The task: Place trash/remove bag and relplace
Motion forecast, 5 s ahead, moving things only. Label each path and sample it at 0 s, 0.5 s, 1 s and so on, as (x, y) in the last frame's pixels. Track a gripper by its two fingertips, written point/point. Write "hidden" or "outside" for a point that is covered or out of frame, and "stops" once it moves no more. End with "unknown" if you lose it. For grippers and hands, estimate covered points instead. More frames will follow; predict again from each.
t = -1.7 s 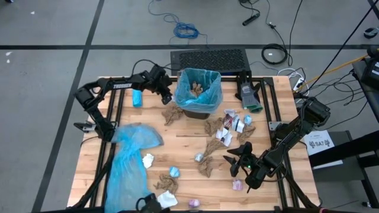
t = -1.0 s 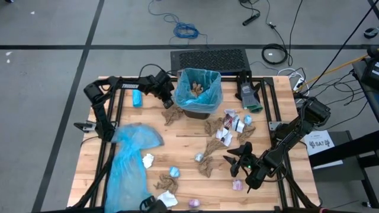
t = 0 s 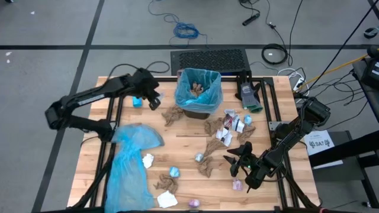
white paper scrap: (159, 96) (176, 87) (192, 82) (203, 93) stops
crumpled brown paper: (173, 115) (173, 115) (173, 115) (173, 115) (173, 115) (173, 115) (174, 115) (174, 115) (173, 114) (165, 112) (157, 110)
robot's left gripper: (159, 94)/(159, 94) (162, 76)/(162, 76) (192, 77)/(192, 78) (198, 76)/(200, 81) (178, 86)/(179, 92) (166, 99)/(167, 104) (168, 105)/(169, 110) (173, 110)/(174, 114) (174, 111)/(175, 115) (170, 120)/(170, 120) (156, 112)/(156, 112)

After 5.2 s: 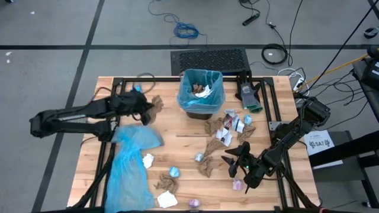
crumpled brown paper: (154, 109) (166, 89) (197, 81) (197, 81) (192, 85) stops
crumpled white paper ball: (148, 160) (148, 160) (148, 160) (148, 160) (148, 160) (148, 160) (148, 160) hidden hidden hidden (169, 127)
robot's left gripper: (154, 104)/(154, 104) (170, 84)/(170, 84) (196, 73)/(197, 75) (191, 73)/(193, 78) (180, 93)/(181, 98) (160, 116)/(161, 122) (149, 143)/(150, 148) (147, 153)/(148, 158) (149, 157)/(150, 162) (154, 159)/(154, 159) (171, 133)/(171, 133)

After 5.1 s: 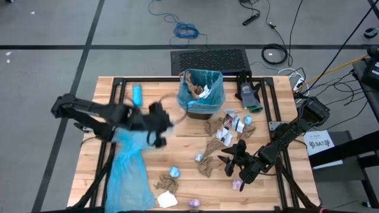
crumpled white paper ball: (169, 127) (189, 87) (205, 89) (204, 88) stops
pale blue paper ball: (199, 157) (199, 157) (199, 157) (199, 157) (199, 157) (199, 157) hidden hidden hidden hidden (200, 120)
robot's left gripper: (174, 123)/(174, 123) (192, 84)/(192, 84) (202, 75)/(203, 80) (186, 75)/(189, 81) (166, 114)/(165, 121) (157, 126)/(158, 132) (160, 129)/(161, 134) (162, 128)/(163, 133) (165, 127)/(165, 133) (165, 126)/(165, 132) (166, 123)/(167, 129)
robot's right gripper: (218, 155)/(221, 150) (218, 155)/(221, 150) (218, 155)/(221, 150) (218, 155)/(221, 150) (218, 156)/(221, 151) (212, 155)/(214, 150) (204, 153)/(206, 147) (198, 160)/(199, 153) (198, 160)/(199, 154) (202, 149)/(202, 148) (201, 117)/(201, 117)

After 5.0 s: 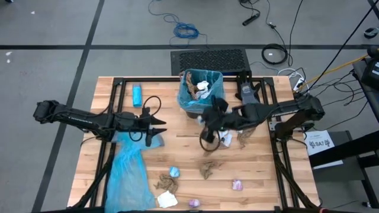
trash bin with blue liner: (201, 93) (201, 93) (201, 93) (201, 93) (201, 93) (201, 93) (199, 93) (196, 92) (193, 91) (190, 91) (188, 91)
white paper scrap: (203, 93) (202, 94) (201, 94) (201, 94) (201, 94) (201, 94) (199, 94) (195, 93) (192, 92) (190, 92) (188, 92)
crumpled brown paper: (191, 86) (191, 86) (190, 87) (189, 87) (189, 87) (189, 87) (188, 86) (184, 85) (181, 84) (180, 84) (178, 84)
crumpled white paper ball: (203, 85) (202, 85) (202, 86) (202, 86) (202, 86) (202, 86) (200, 85) (197, 84) (194, 84) (192, 84) (191, 84)
red and white printed wrapper: hidden hidden hidden (229, 118) (229, 118) (229, 118) (230, 117) (230, 117) (231, 117) (233, 115) (236, 113)
white paper with black stripe: (238, 124) (238, 124) (238, 124) (238, 124) (238, 124) (238, 124) (239, 125) (240, 125) (241, 126) (243, 126) (245, 127)
robot's right gripper: (201, 117)/(201, 117) (200, 83)/(201, 83) (200, 83)/(205, 78) (225, 94)/(230, 89) (240, 115)/(244, 111) (236, 114)/(241, 109) (229, 118)/(233, 108) (229, 116)/(232, 107) (232, 115)/(232, 114) (239, 118)/(239, 118) (242, 117)/(242, 117)

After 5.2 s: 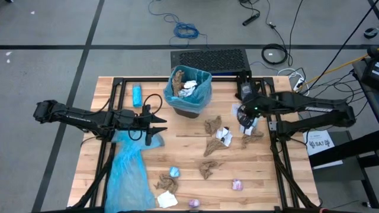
red and white printed wrapper: (237, 112) (215, 90) (197, 76) (192, 78) (192, 81) stops
robot's right gripper: (242, 111)/(242, 111) (222, 90)/(222, 90) (200, 72)/(200, 72) (194, 80)/(196, 76) (210, 85)/(214, 80) (236, 112)/(240, 107) (252, 123)/(258, 121) (251, 120)/(257, 119) (250, 121)/(256, 120) (251, 122)/(251, 122) (242, 109)/(242, 109)

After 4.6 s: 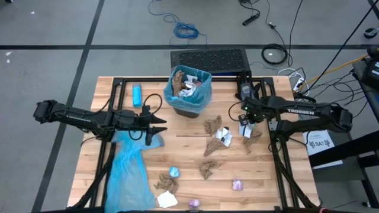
blue paper ball: (250, 123) hidden hidden (187, 74) (185, 79) (186, 81) stops
robot's left gripper: (167, 122)/(167, 128) (167, 122)/(167, 128) (167, 121)/(167, 127) (166, 123)/(166, 128) (165, 123)/(166, 128) (165, 123)/(166, 129) (165, 131)/(164, 137) (168, 140)/(167, 147) (173, 158)/(172, 165) (176, 169)/(174, 175) (175, 168)/(175, 168)
robot's right gripper: (250, 120)/(251, 120) (238, 105)/(238, 105) (207, 89)/(207, 88) (188, 75)/(190, 73) (186, 76)/(191, 73) (194, 84)/(199, 79) (219, 98)/(223, 92) (226, 128)/(231, 124) (219, 145)/(223, 142) (216, 153)/(219, 149) (213, 155)/(216, 151)

